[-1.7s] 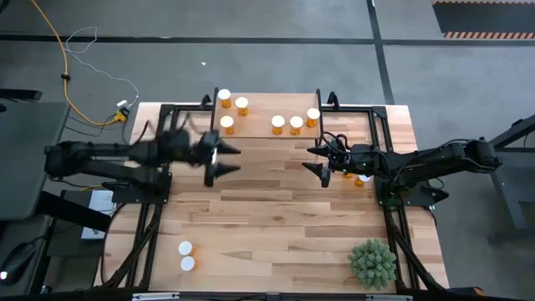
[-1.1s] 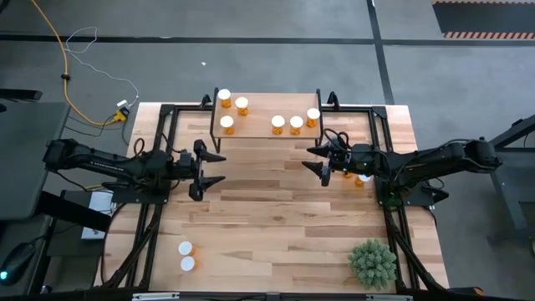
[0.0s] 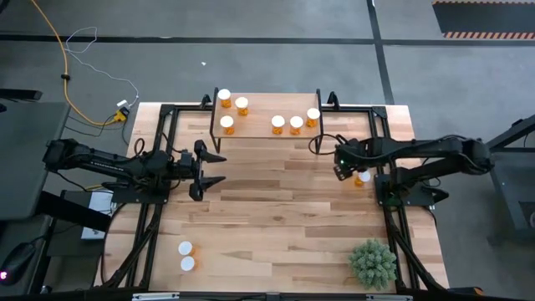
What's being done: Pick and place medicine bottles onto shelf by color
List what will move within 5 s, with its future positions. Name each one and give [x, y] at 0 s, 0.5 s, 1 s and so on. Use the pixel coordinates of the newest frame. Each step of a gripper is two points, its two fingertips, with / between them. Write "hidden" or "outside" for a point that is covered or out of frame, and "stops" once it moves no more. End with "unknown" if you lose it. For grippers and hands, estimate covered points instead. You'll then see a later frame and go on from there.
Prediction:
orange bottle with white cap: hidden [350, 170] [351, 170] [351, 168] hidden [303, 100] hidden hidden hidden [309, 105] [309, 105]
robot's right gripper: [346, 169]/[359, 163] [345, 172]/[358, 165] [344, 174]/[356, 167] [346, 175]/[354, 170] [337, 156]/[345, 149] [310, 111]/[318, 104] [305, 106]/[313, 100] [307, 109]/[315, 103] [306, 111]/[315, 104] [303, 106]/[316, 95] [310, 103]/[322, 91]

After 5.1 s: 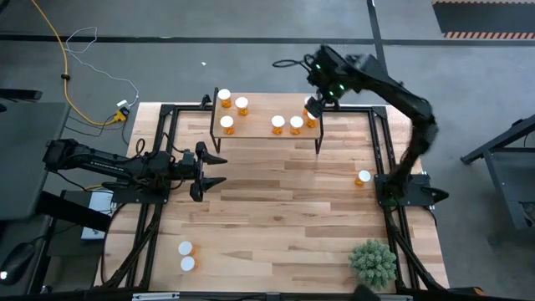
robot's left gripper: [227, 162]/[226, 178] [227, 162]/[226, 178] [227, 161]/[226, 177] [227, 159]/[227, 175] [227, 159]/[227, 175] [227, 159]/[227, 175] [227, 159]/[227, 175] [227, 159]/[227, 175] [228, 160]/[228, 176] [222, 194]/[219, 209] [203, 225]/[197, 241]
robot's right gripper: [311, 107]/[323, 94] [311, 135]/[318, 122] [311, 158]/[313, 144] [310, 167]/[312, 151] [310, 167]/[312, 151] [309, 165]/[313, 149] [310, 166]/[312, 149] stops

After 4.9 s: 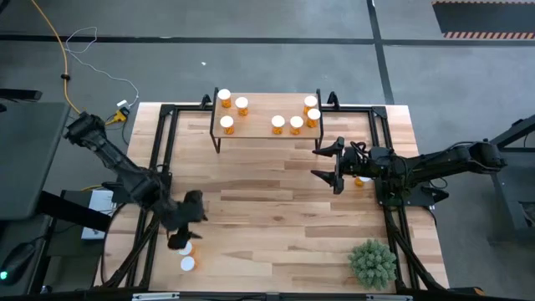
orange bottle with white cap: [187, 249] [187, 249] [187, 249] hidden hidden hidden [189, 246] [197, 230] [231, 174] [253, 122] hidden
robot's left gripper: [207, 221]/[202, 237] [193, 234]/[183, 250] [190, 238]/[179, 252] [192, 240]/[179, 251] [196, 245]/[182, 255] [196, 245]/[183, 253] [194, 244]/[183, 251] [201, 230]/[192, 238] [233, 167]/[230, 180] [248, 113]/[252, 125] [245, 114]/[249, 124]

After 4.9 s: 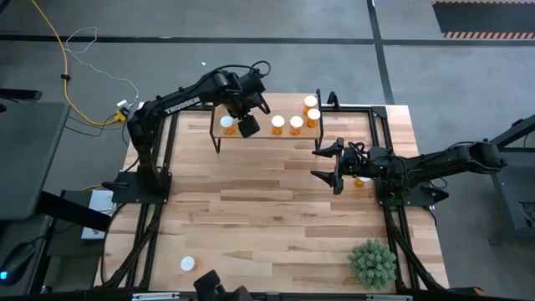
robot's left gripper: [244, 114]/[248, 124] [245, 114]/[249, 124] [244, 111]/[249, 124] [251, 87]/[258, 102] [251, 120]/[253, 137] [222, 150]/[221, 167] [224, 154]/[223, 170] stops
robot's right gripper: [311, 171]/[312, 153] [310, 171]/[312, 154] [310, 171]/[312, 154] [310, 171]/[312, 154] [311, 171]/[312, 154] [311, 171]/[312, 154] [311, 162]/[320, 151] [352, 173]/[369, 166] [352, 177]/[368, 171] [354, 178]/[370, 172] [355, 183]/[370, 175]

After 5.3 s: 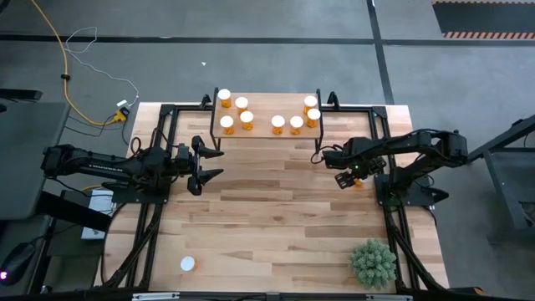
orange bottle with white cap: [362, 178] [342, 161] [321, 143] [305, 130] hidden hidden hidden hidden [302, 115] stops
robot's right gripper: [356, 183]/[369, 176] [354, 179]/[363, 174] [324, 182]/[331, 174] [297, 126]/[305, 117] [298, 115]/[307, 108] [297, 117]/[306, 109] [297, 117]/[305, 109] [297, 118]/[306, 109] [294, 115]/[303, 105] [296, 115]/[303, 101] [310, 155]/[316, 142]

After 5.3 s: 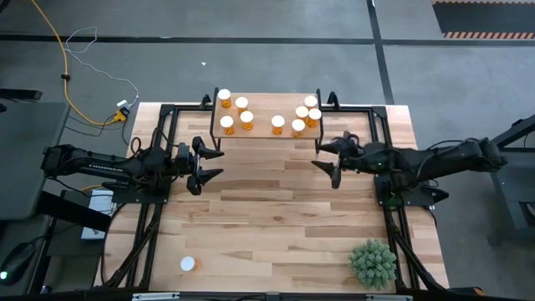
robot's left gripper: [224, 154]/[223, 170] [226, 161]/[225, 176] [225, 159]/[225, 174] [225, 158]/[225, 173] [225, 158]/[225, 173] [227, 172]/[223, 187] [218, 211]/[213, 228] [202, 246]/[197, 264] [196, 256]/[193, 274] [194, 257]/[191, 275] [188, 261]/[186, 278]

